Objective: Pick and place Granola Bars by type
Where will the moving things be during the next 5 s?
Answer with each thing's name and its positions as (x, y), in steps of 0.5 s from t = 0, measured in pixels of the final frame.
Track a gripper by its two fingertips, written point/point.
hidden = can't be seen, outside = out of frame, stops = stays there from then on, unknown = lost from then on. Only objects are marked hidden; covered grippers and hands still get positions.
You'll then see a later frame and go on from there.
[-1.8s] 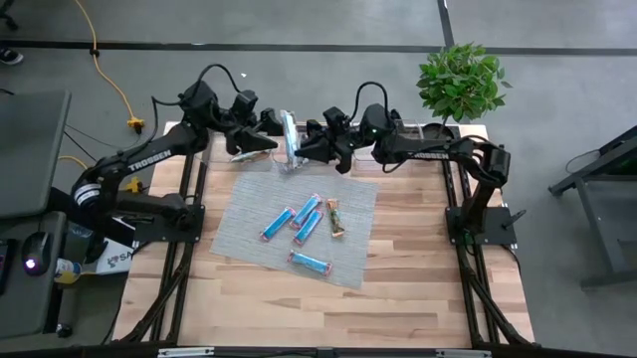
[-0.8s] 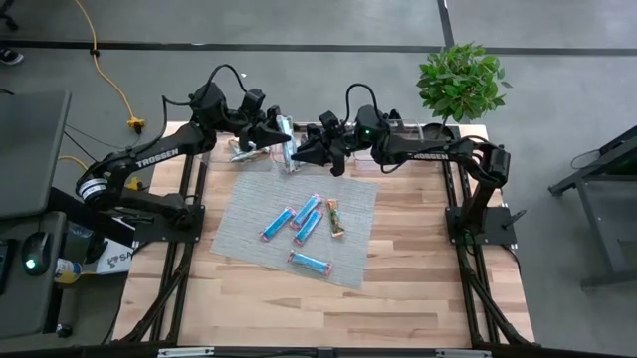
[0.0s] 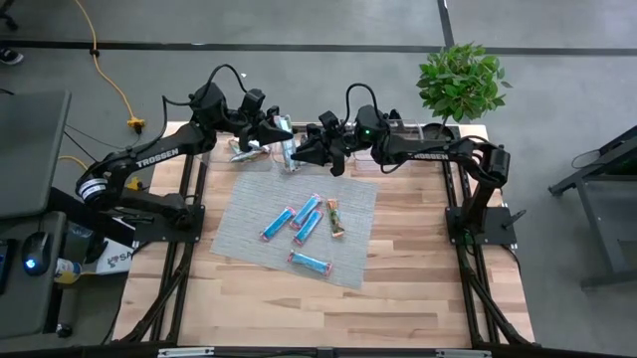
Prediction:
silver and blue granola bar: (287, 144) (289, 145) (291, 145) (264, 143) (242, 141) (244, 142) stops
robot's left gripper: (297, 132)/(294, 135) (297, 132)/(295, 135) (300, 133)/(298, 136) (279, 112)/(281, 115) (252, 121)/(256, 124) (264, 143)/(265, 146) (262, 154)/(259, 157) (254, 157)/(250, 160) stops
robot's right gripper: (291, 156)/(290, 154) (292, 159)/(291, 157) (296, 174)/(293, 170) (298, 182)/(297, 178) (297, 179)/(296, 175) (310, 196)/(312, 192) (329, 204)/(335, 199) (328, 213)/(336, 206) (328, 216)/(338, 209) (330, 217)/(338, 213) (328, 212)/(333, 209)

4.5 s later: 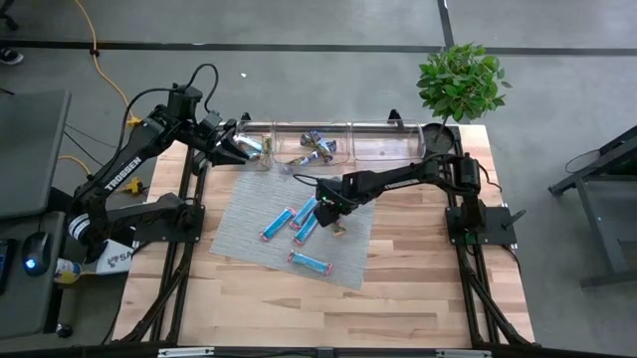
robot's right gripper: (330, 217)/(338, 213) (328, 212)/(333, 209) (323, 207)/(328, 205) (328, 218)/(335, 211) (324, 220)/(331, 213) (319, 204)/(327, 195) (327, 222)/(334, 212) (325, 219)/(332, 210) (325, 221)/(332, 214) (327, 219)/(331, 215) (321, 213)/(326, 209)

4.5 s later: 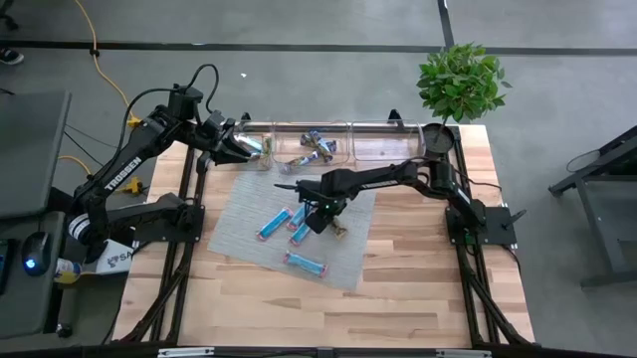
gold and green granola bar: (333, 220) (333, 218) (333, 216) (333, 214) (333, 213) (330, 209) (310, 189) (284, 162) (280, 153) stops
robot's left gripper: (250, 156)/(248, 160) (250, 156)/(248, 160) (250, 156)/(248, 160) (250, 156)/(248, 160) (251, 156)/(248, 160) (251, 156)/(248, 160) (251, 156)/(248, 160) (250, 153)/(247, 157) (267, 151)/(264, 156) (273, 138)/(271, 144) (273, 140)/(268, 151)
robot's right gripper: (327, 219)/(331, 215) (321, 213)/(326, 209) (320, 218)/(324, 213) (323, 225)/(332, 217) (327, 222)/(330, 219) (325, 218)/(327, 216) (304, 193)/(306, 191) (281, 161)/(282, 160) (276, 152)/(277, 150) stops

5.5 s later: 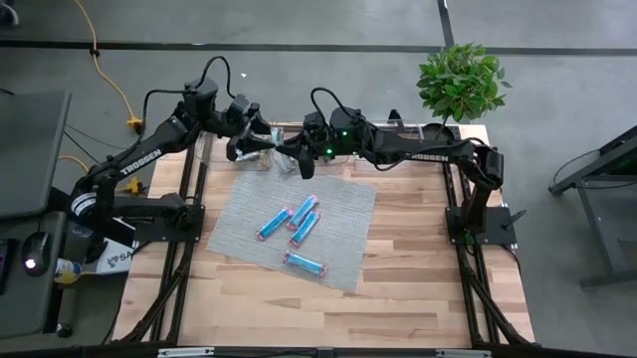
gold and green granola bar: (280, 149) (280, 150) (280, 150) (280, 150) (280, 150) (280, 150) (279, 149) (277, 138) (263, 138) (252, 144) (252, 147)
robot's left gripper: (280, 133)/(275, 145) (289, 140)/(284, 151) (292, 137)/(286, 148) (290, 141)/(288, 146) (289, 142)/(288, 144) (289, 142)/(288, 144) (290, 142)/(289, 144) (290, 125)/(291, 128) (265, 120)/(266, 123) (244, 122)/(246, 124) (246, 124)/(256, 132)
robot's right gripper: (276, 148)/(277, 146) (276, 148)/(277, 146) (277, 149)/(277, 147) (277, 150)/(277, 148) (277, 150)/(278, 148) (277, 151)/(278, 149) (278, 157)/(279, 152) (286, 173)/(288, 165) (291, 175)/(293, 167) stops

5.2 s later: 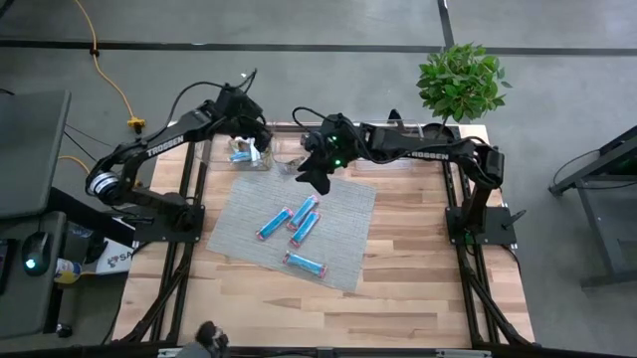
blue bar with red ends: (305, 229) (305, 229) (305, 229) (305, 229) (305, 229) (305, 229) (305, 228) (305, 226) (301, 222) (297, 207) (327, 163)
robot's left gripper: (263, 127)/(272, 135) (263, 112)/(267, 120) (260, 114)/(263, 123) (240, 112)/(243, 122) (238, 121)/(240, 130) stops
robot's right gripper: (296, 180)/(298, 171) (312, 203)/(310, 192) (317, 218)/(313, 208) (314, 229)/(308, 220) (307, 234)/(299, 222) (307, 236)/(298, 225) (306, 233)/(300, 223) (306, 232)/(303, 227) (303, 229)/(302, 226) (290, 207)/(290, 205) (315, 161)/(316, 159)

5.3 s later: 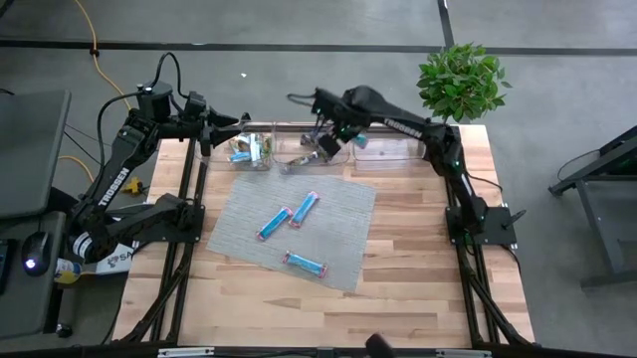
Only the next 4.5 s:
blue bar with red ends: (349, 134) (373, 128) (379, 148) (376, 159) stops
robot's right gripper: (345, 136)/(346, 135) (370, 125)/(372, 124) (378, 149)/(379, 148) (372, 153)/(379, 146) (322, 154)/(323, 147) (306, 207)/(300, 197) (304, 213)/(298, 203) (305, 213)/(299, 203) (306, 214)/(301, 204) (309, 214)/(306, 208)

